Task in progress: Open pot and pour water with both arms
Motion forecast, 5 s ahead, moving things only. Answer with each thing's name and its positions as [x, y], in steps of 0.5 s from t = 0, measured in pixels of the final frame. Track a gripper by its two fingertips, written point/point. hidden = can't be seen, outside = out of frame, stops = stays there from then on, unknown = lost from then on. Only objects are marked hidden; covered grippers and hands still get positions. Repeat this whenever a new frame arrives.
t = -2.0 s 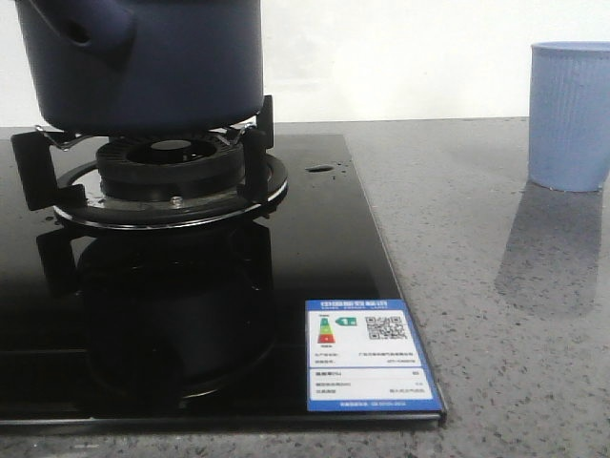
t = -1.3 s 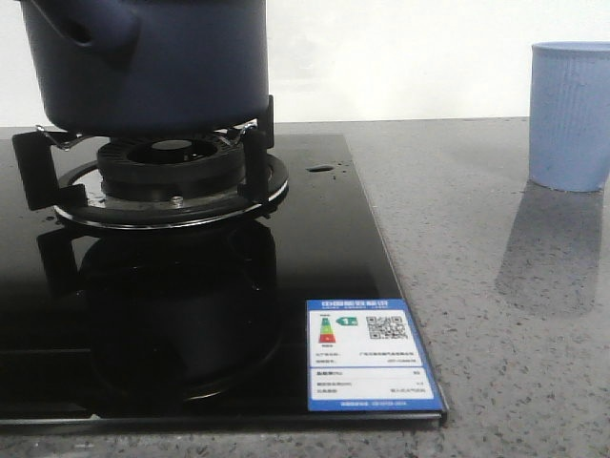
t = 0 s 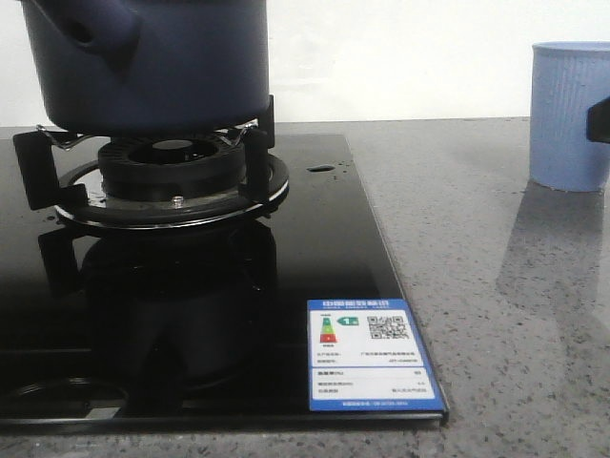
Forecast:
light blue ribbed cup: [571, 117] [572, 117] [572, 116] [569, 116] [531, 13] hidden hidden hidden hidden hidden hidden
right gripper: [589, 125]/[599, 105] [567, 124]/[579, 107] [545, 124]/[560, 109] [523, 124]/[541, 112] [480, 15]/[501, 11] outside outside outside outside outside outside

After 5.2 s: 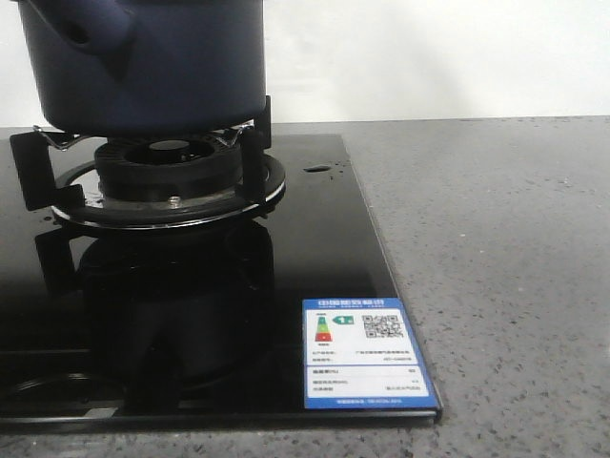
right gripper: outside outside outside outside outside outside outside [532, 131]/[545, 118] [527, 143]/[547, 123] [572, 156]/[579, 130] outside

